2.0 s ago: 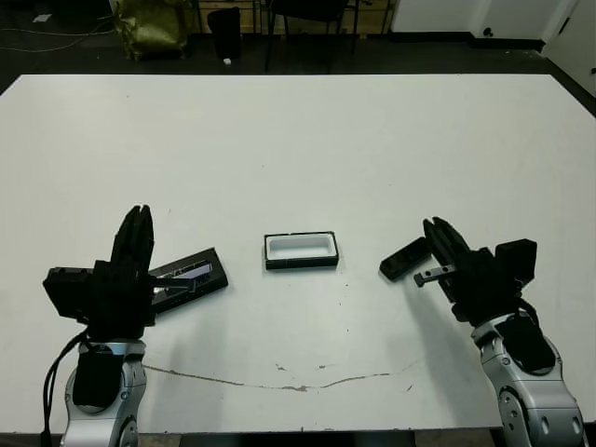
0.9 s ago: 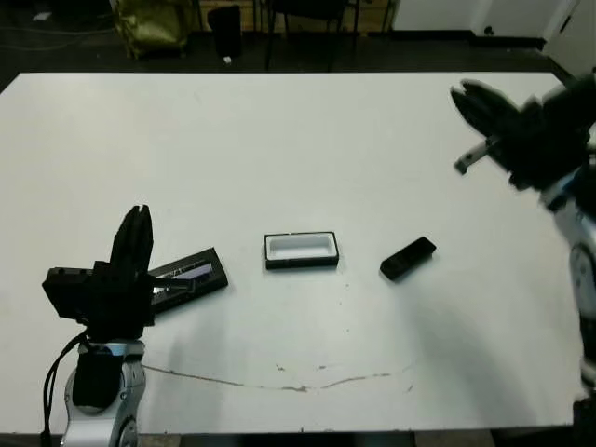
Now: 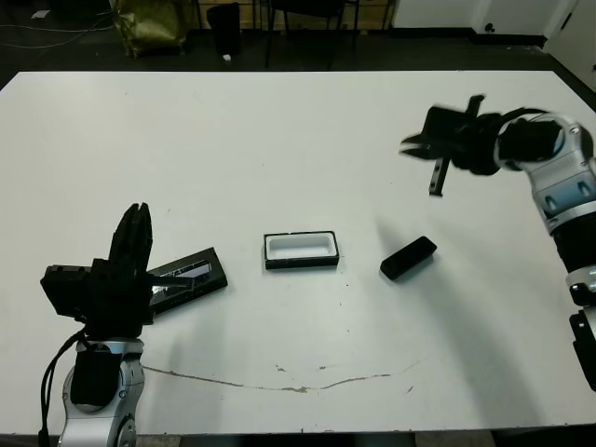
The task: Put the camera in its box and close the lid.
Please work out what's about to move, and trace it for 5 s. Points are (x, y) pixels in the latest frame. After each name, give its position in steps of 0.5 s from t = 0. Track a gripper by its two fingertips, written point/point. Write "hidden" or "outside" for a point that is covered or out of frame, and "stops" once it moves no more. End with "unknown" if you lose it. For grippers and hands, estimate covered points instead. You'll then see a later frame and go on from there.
slim black camera: (408, 258) (408, 258) (408, 258) (408, 258) (410, 260) (411, 262) (413, 264) (415, 267) (415, 271) (414, 277) (413, 284)
right gripper: (399, 152)/(401, 142) (397, 189)/(399, 181) (398, 215)/(398, 207) (396, 225)/(397, 217) (403, 231)/(404, 223) (411, 237)/(412, 229) (419, 243)/(420, 235) (428, 250)/(428, 242) (428, 257)/(427, 250) (430, 269)/(429, 262) (434, 282)/(432, 275)

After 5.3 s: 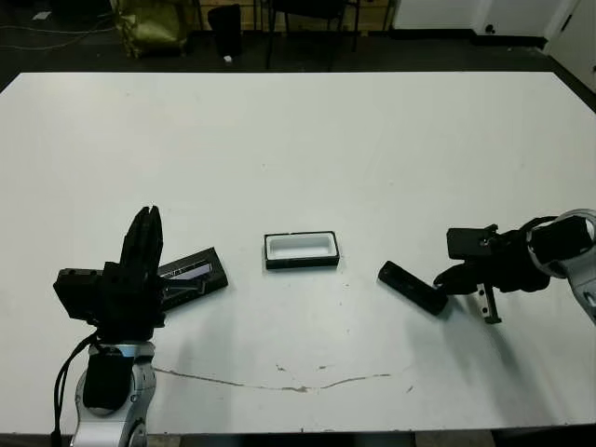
left gripper: (146, 207)/(155, 206) (150, 208)/(160, 207) (152, 209)/(161, 207) (150, 211)/(159, 210) (147, 214)/(156, 213) (144, 216)/(153, 215) (141, 218)/(149, 217) stops
right gripper: (436, 290)/(434, 283) (431, 300)/(429, 292) (441, 285)/(440, 277) (444, 264)/(447, 256) (436, 248)/(443, 240) (423, 262)/(441, 240) (399, 301)/(440, 255) (376, 310)/(440, 264) (377, 315)/(436, 276) (385, 316)/(443, 281) (391, 315)/(448, 282)

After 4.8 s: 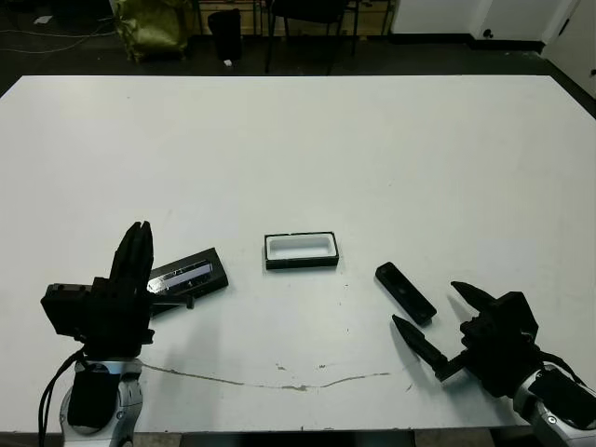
slim black camera: (406, 293) (406, 293) (406, 293) (406, 293) (406, 293) (419, 221) (371, 155) (335, 172) (317, 203) (309, 225) (304, 242)
right gripper: (392, 315)/(451, 282) (390, 314)/(444, 282) (388, 314)/(438, 282) (399, 308)/(420, 294) (399, 308)/(420, 292) (416, 237)/(435, 222) (376, 173)/(390, 148) (344, 187)/(349, 160) (328, 215)/(329, 189) (320, 235)/(320, 211) (316, 252)/(315, 228)

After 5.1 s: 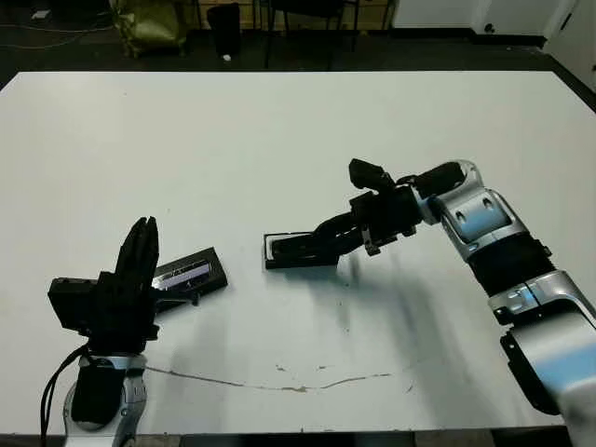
slim black camera: (303, 246) (300, 243) (303, 232) (304, 226) (304, 232) (305, 237) (305, 244) (300, 245) stops
left gripper: (143, 218)/(153, 217) (144, 220)/(154, 219) (147, 221)/(156, 220) (147, 222)/(156, 221) (147, 224)/(156, 223) (149, 227)/(158, 226) (151, 229)/(159, 228) stops
right gripper: (315, 255)/(314, 232) (312, 252)/(310, 229) (314, 243)/(313, 219) (315, 237)/(314, 213) (317, 242)/(315, 218) (318, 248)/(315, 223) (317, 253)/(315, 230) (311, 254)/(309, 231) (307, 258)/(305, 228) (306, 266)/(301, 224) (309, 266)/(302, 204)

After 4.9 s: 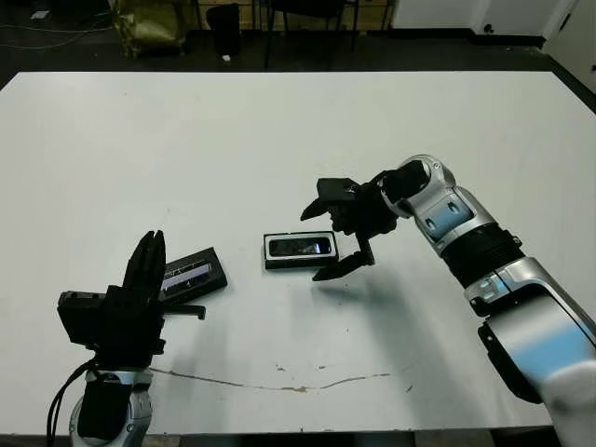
left gripper: (152, 231)/(160, 230) (153, 231)/(162, 230) (132, 224)/(142, 224) (114, 209)/(128, 216) (138, 202)/(157, 238) (173, 219)/(190, 283) (177, 234)/(191, 299) (171, 243)/(184, 305) (174, 249)/(183, 311) (173, 255)/(182, 317) (169, 264)/(181, 319)
right gripper: (312, 279)/(301, 220) (299, 210)/(307, 139) (365, 202)/(383, 171) (418, 234)/(427, 229) (427, 240)/(435, 235) (428, 239)/(437, 235) (426, 243)/(434, 239) (424, 246)/(433, 242) (427, 246)/(436, 241) stops

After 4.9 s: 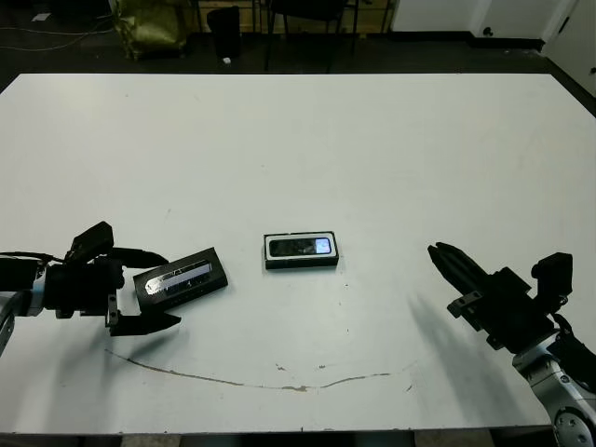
black box lid: (181, 282) (183, 285) (189, 283) (224, 258) (258, 232) (284, 238) (301, 239) (313, 234) (316, 230) (310, 237) (305, 243)
left gripper: (170, 262)/(182, 319) (168, 273)/(181, 316) (168, 274)/(181, 305) (201, 245)/(215, 279) (235, 217)/(248, 252) (260, 220)/(269, 254) (276, 219)/(284, 254) (289, 214)/(295, 248) (295, 210)/(300, 245) (289, 218)/(298, 254) (285, 223)/(290, 257)
right gripper: (428, 247)/(437, 242) (430, 240)/(439, 236) (428, 241)/(437, 237) (420, 245)/(428, 241) (411, 250)/(420, 246) (431, 233)/(440, 230) (438, 228)/(447, 225) (437, 232)/(446, 230) (435, 237)/(444, 234) (431, 237)/(441, 235) (431, 240)/(440, 237)

